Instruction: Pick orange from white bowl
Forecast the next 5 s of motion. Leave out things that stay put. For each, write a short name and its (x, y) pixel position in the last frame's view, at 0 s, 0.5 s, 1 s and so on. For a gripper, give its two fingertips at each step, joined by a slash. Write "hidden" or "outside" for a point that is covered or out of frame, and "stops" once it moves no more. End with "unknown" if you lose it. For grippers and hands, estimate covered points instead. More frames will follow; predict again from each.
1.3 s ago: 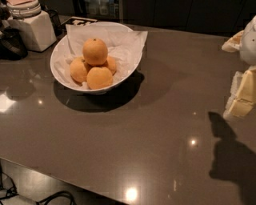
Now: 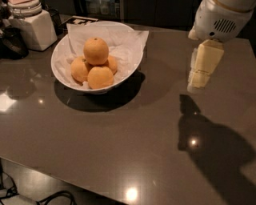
robot gripper: (193, 91)/(190, 37) (186, 85)/(186, 31) (168, 74)/(169, 22) (148, 65)/(149, 16) (137, 62)/(138, 14) (125, 59)/(125, 14) (111, 57)/(107, 16) (104, 63)/(101, 23) (100, 67)/(98, 28) (98, 69)/(97, 30) (96, 67)/(96, 36)

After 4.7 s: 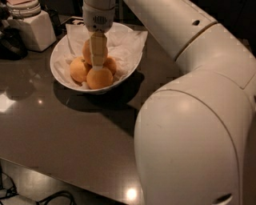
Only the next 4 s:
orange: (95, 52) (95, 52) (95, 52) (92, 51) (88, 49) (86, 48) (85, 48) (80, 52) (74, 61)
robot gripper: (97, 69)/(96, 31) (96, 66)/(95, 37) (95, 64)/(95, 42) (93, 63)/(92, 40) (90, 62)/(89, 38) (88, 62)/(87, 37) (88, 62)/(86, 37) (82, 69)/(82, 40) (74, 82)/(76, 49)

